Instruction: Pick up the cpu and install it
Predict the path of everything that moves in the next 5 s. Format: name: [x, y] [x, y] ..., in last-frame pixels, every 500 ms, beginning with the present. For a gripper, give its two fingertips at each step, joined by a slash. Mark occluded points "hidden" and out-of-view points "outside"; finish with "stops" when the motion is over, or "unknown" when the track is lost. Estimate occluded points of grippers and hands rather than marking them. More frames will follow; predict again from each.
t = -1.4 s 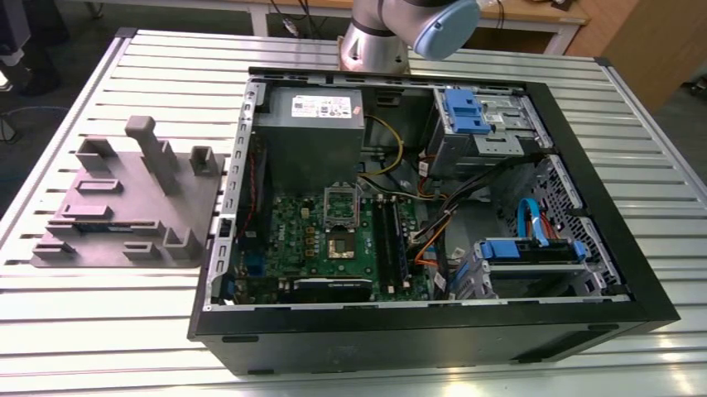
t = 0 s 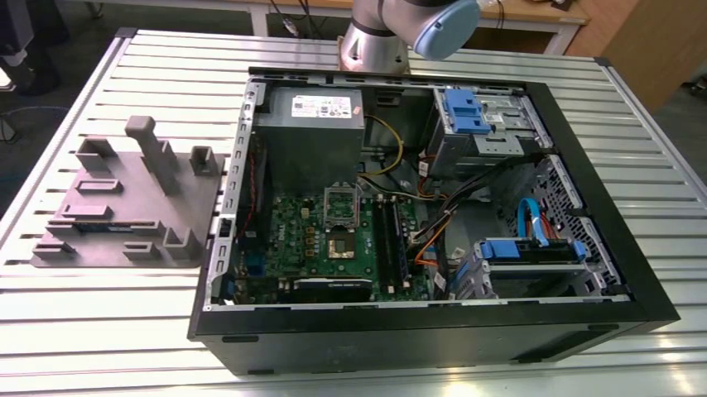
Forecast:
silver square CPU: [0, 79] [1, 79] [2, 79] [2, 79] [4, 79] [5, 79] [8, 79] [12, 79] [15, 79] stops
gripper: [32, 97]/outside [32, 97]/outside [34, 97]/outside [35, 97]/outside [36, 97]/outside [37, 97]/outside [38, 97]/[0, 97] [41, 97]/[3, 97] [42, 97]/[5, 97] [53, 97]/[16, 97] [55, 97]/[17, 97]

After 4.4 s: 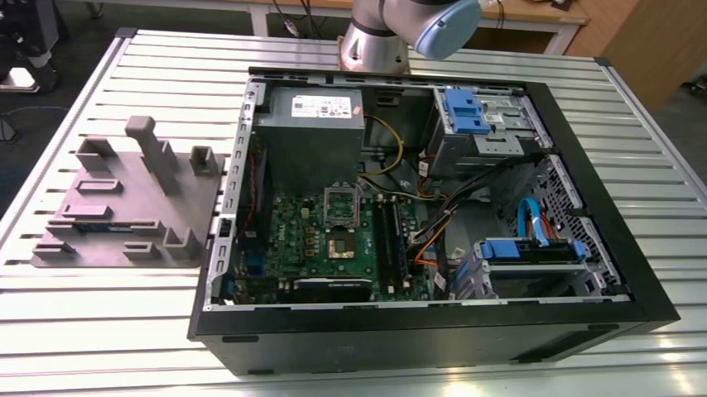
silver square CPU: [18, 79] [19, 80] [19, 80] [20, 81] [20, 81] [21, 81] [22, 82] [23, 82] [26, 82] [34, 82] [41, 83]
gripper: [51, 97]/[13, 97] [54, 97]/[17, 97] [56, 97]/[18, 97] [55, 99]/[17, 98] [55, 99]/[17, 99] [56, 99]/[18, 99] [57, 99]/[19, 99] [58, 99]/[20, 99] [59, 99]/[21, 99] [73, 99]/[35, 99] [75, 99]/[38, 99]

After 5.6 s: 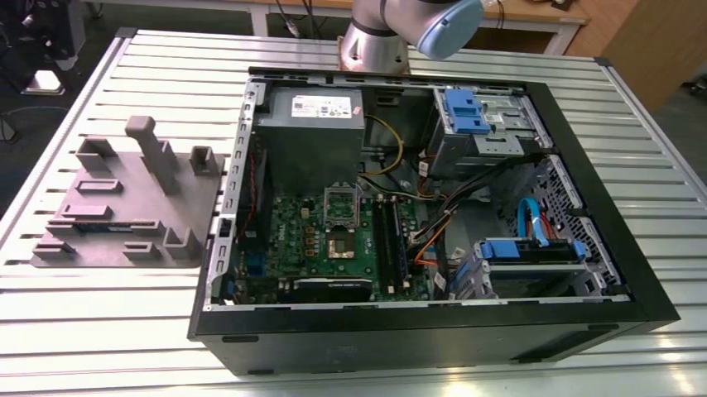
silver square CPU: [44, 83] [46, 83] [47, 83] [49, 83] [49, 83] [51, 83] [53, 83] [55, 83] stops
gripper: [77, 99]/[40, 99] [78, 99]/[41, 99] [80, 99]/[42, 99] [81, 99]/[44, 99] [82, 99]/[45, 99] [83, 99]/[46, 99] [85, 99]/[47, 99] [86, 99]/[48, 99] [87, 99]/[50, 99] stops

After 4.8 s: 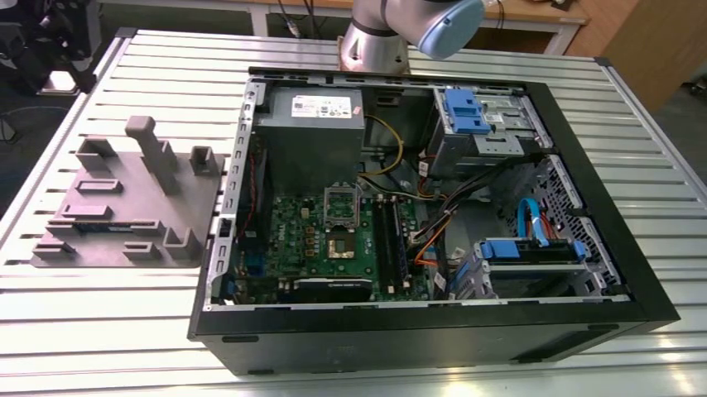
silver square CPU: [60, 83] [61, 83] [63, 83] [64, 83] [66, 83] [67, 83] [69, 83] [70, 83] stops
gripper: [91, 99]/[54, 99] [92, 99]/[55, 99] [94, 99]/[57, 99] [95, 99]/[58, 99] [97, 99]/[59, 99] [98, 99]/[61, 99] [100, 99]/[63, 99] [101, 99]/[64, 99] stops

